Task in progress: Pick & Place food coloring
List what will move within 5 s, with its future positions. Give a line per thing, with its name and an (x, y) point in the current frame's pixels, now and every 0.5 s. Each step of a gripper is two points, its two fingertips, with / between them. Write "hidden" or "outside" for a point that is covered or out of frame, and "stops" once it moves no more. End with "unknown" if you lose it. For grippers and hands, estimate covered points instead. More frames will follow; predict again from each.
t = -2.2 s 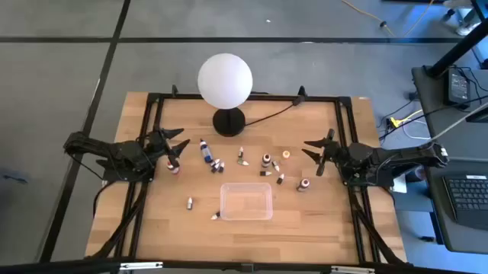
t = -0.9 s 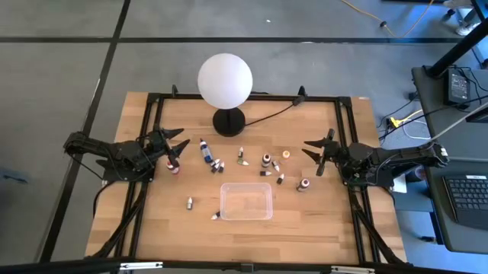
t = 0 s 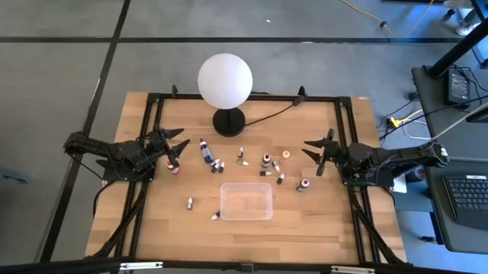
robot's left gripper: (185, 130)/(190, 140) (185, 130)/(190, 140) (185, 130)/(190, 140) (185, 130)/(190, 140) (184, 128)/(189, 138) (185, 126)/(190, 136) (168, 147)/(178, 154) (165, 157)/(177, 162) (164, 159)/(176, 164) (166, 164)/(177, 169) (167, 164)/(176, 168)

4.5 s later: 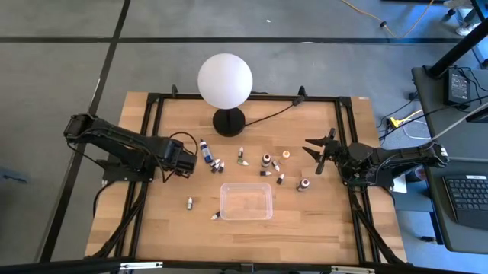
robot's left gripper: (166, 164)/(177, 169) (167, 164)/(176, 168) (169, 163)/(175, 166) (176, 162)/(181, 165) (221, 162)/(222, 168) (234, 176)/(235, 182) (230, 183)/(230, 189) (229, 188)/(230, 195) stops
robot's right gripper: (302, 147)/(305, 140) (302, 147)/(305, 140) (302, 147)/(305, 140) (302, 147)/(305, 140) (302, 147)/(305, 140) (302, 147)/(305, 140) (301, 153)/(302, 147) stops

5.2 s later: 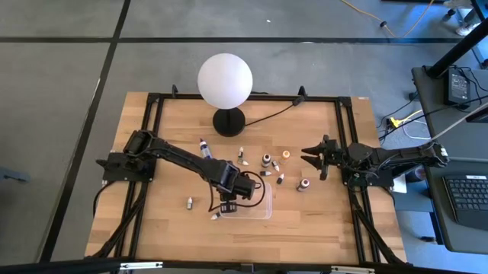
robot's left gripper: (229, 186)/(230, 193) (229, 185)/(230, 192) (229, 184)/(230, 193) (226, 178)/(227, 189) (216, 159)/(218, 169) (202, 145)/(207, 155) (204, 143)/(209, 151) (212, 148)/(215, 156) stops
robot's right gripper: (300, 157)/(301, 151) (300, 157)/(301, 151) (300, 157)/(301, 151) (300, 157)/(301, 151) (300, 157)/(301, 151) (300, 159)/(301, 153) (300, 159)/(301, 153) (302, 157)/(302, 150) (302, 162)/(301, 154) (300, 182)/(300, 174) (305, 186)/(306, 178)

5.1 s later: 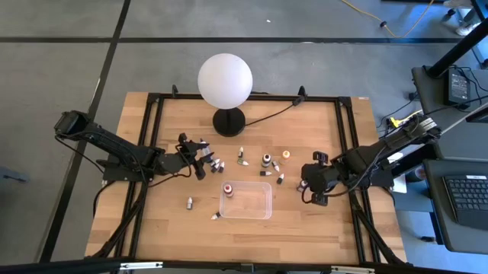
dark purple food coloring bottle: (303, 185) (303, 185) (303, 185) (302, 185) (294, 185) (269, 184) hidden hidden hidden hidden (262, 191)
robot's right gripper: (305, 186)/(306, 178) (306, 188)/(308, 175) (304, 190)/(306, 177) (304, 187)/(305, 181) (295, 185)/(295, 178) (270, 192)/(268, 185) (263, 194)/(261, 187) (264, 195)/(262, 188) (266, 194)/(263, 187) (267, 196)/(262, 184) (283, 174)/(282, 160)

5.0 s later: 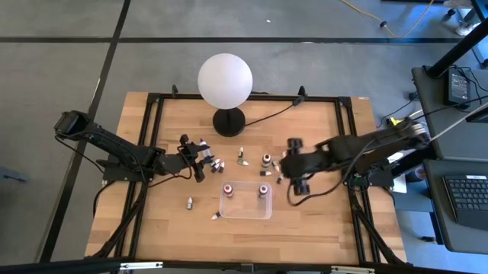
orange food coloring bottle: (284, 157) (284, 157) (284, 157) (284, 157) (284, 157) (281, 158) (274, 162) (263, 178) hidden hidden hidden
robot's right gripper: (283, 174)/(282, 160) (288, 163)/(288, 151) (286, 157)/(288, 146) (285, 157)/(287, 146) (285, 157)/(287, 148) (283, 156)/(284, 150) (270, 164)/(270, 157) (258, 189)/(257, 182) (254, 195)/(252, 188) stops

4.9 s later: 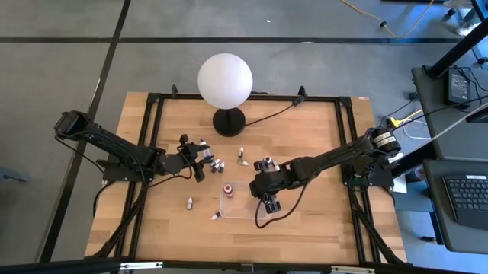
robot's left gripper: (211, 147)/(214, 156) (211, 148)/(214, 156) (210, 148)/(214, 156) (210, 148)/(214, 156) (210, 147)/(214, 155) (200, 136)/(206, 141) (196, 140)/(204, 141) (197, 143)/(205, 142) (198, 144)/(205, 143) (198, 145)/(206, 144) (202, 145)/(207, 146)
robot's right gripper: (254, 195)/(253, 188) (254, 193)/(252, 187) (255, 194)/(253, 186) (255, 189)/(253, 179) (271, 188)/(269, 177) (281, 186)/(279, 175) stops

